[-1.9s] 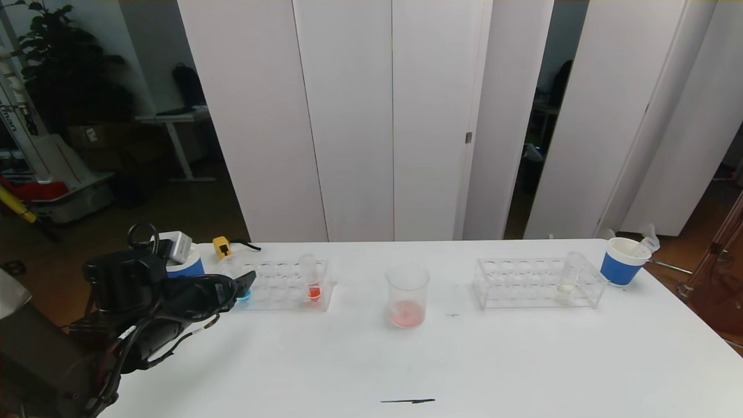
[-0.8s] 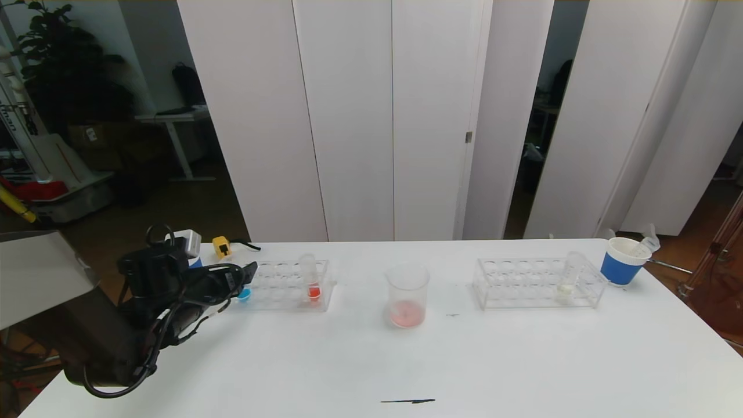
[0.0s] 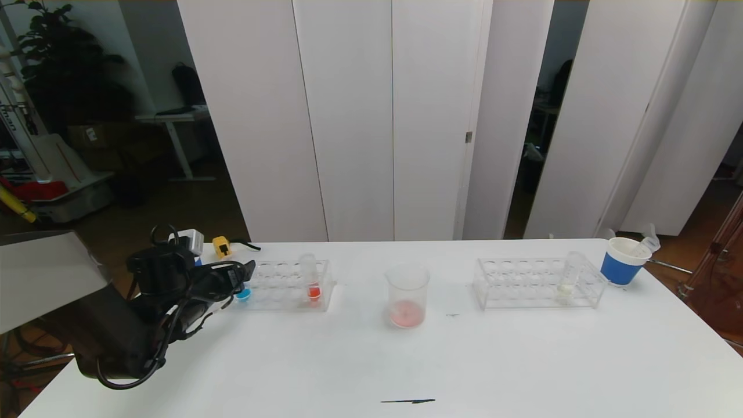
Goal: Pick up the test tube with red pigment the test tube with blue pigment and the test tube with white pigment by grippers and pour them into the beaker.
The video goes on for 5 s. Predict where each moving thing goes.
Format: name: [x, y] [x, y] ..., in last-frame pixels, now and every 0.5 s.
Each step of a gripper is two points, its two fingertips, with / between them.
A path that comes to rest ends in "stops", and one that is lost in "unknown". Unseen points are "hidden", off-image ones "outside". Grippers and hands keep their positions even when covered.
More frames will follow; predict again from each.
test tube with blue pigment: [238, 281] [238, 281] [238, 280] [235, 269] [242, 245] [249, 222] [265, 205] [307, 207] [344, 212] [369, 218] [380, 217]
black robot gripper: [216, 265]/[255, 261] [232, 268]/[248, 265] [232, 267]/[248, 263] [229, 256]/[246, 253] [237, 233]/[256, 229] [245, 209]/[266, 205] [262, 193]/[284, 190] [304, 198]/[328, 196] [341, 200]/[366, 206] [375, 204]/[394, 217] [396, 203]/[406, 221]

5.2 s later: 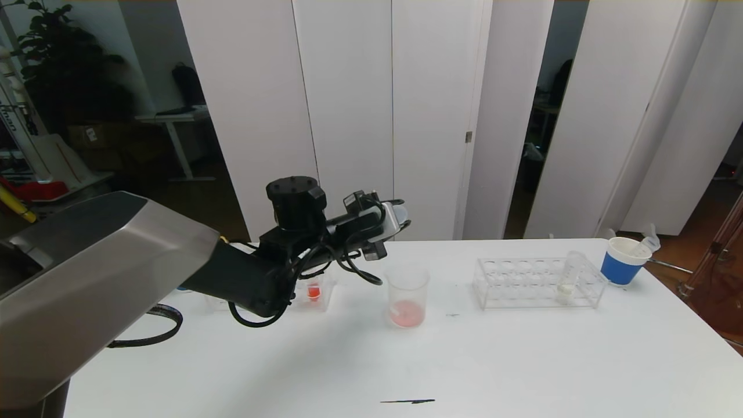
black robot gripper: [403, 202]/[410, 222] [401, 200]/[407, 219] [393, 206]/[398, 224] [392, 211]/[393, 230] [392, 212]/[391, 232] [393, 213]/[391, 233] [398, 214]/[394, 233] [402, 215]/[398, 233] stops

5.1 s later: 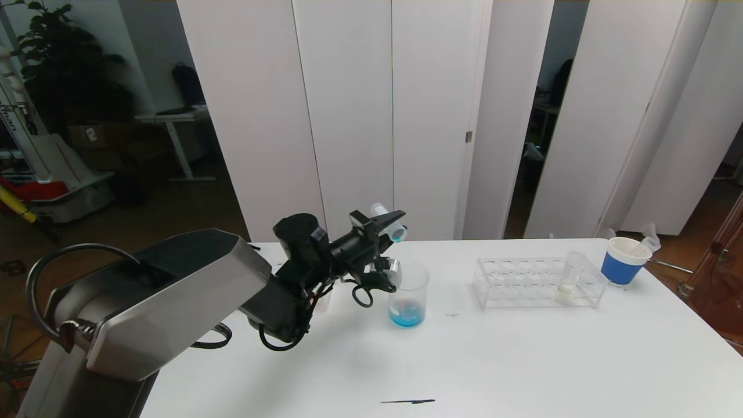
test tube with blue pigment: [388, 224] [387, 222] [378, 215] [366, 208] [355, 198] [349, 201] [340, 206] [279, 175] [237, 192] [196, 212] [167, 229]
black robot gripper: [405, 212]/[399, 232] [403, 210]/[398, 230] [395, 199]/[395, 219] [381, 188]/[390, 206] [360, 179]/[377, 187] [345, 185]/[365, 186] [333, 189]/[354, 189] [277, 161]/[297, 160] [234, 177]/[254, 176] [193, 197]/[211, 196] [164, 214]/[181, 213]

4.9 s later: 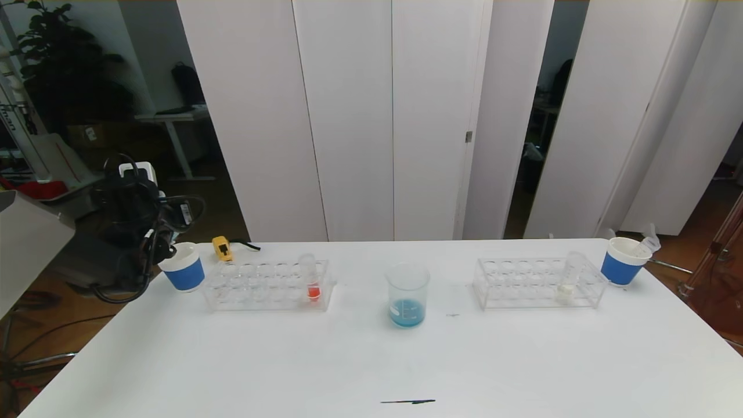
test tube with blue pigment: [166, 226] [171, 237] [176, 248] [180, 256] [184, 263] stops
black robot gripper: [163, 211]/[180, 210] [167, 221]/[185, 220] [172, 231]/[190, 230] [168, 235]/[198, 233] [159, 231]/[205, 228] [152, 224]/[200, 221] [134, 218]/[182, 215] [68, 252]/[123, 238] [29, 273]/[87, 252] outside outside

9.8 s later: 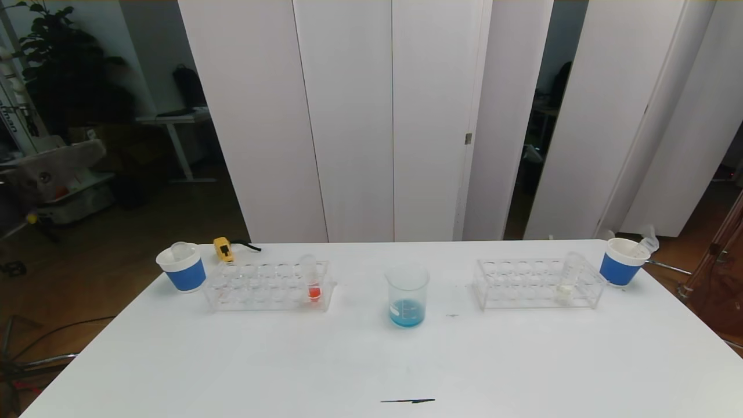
black robot gripper: [56, 138]/[102, 144] [162, 192]/[233, 193] [226, 246]/[286, 253] [258, 272]/[315, 279] [277, 272]/[331, 278] [285, 265]/[335, 266] [288, 264]/[335, 263] [290, 264]/[332, 263] [293, 263]/[326, 261] [295, 262]/[321, 259] [298, 262]/[320, 259]

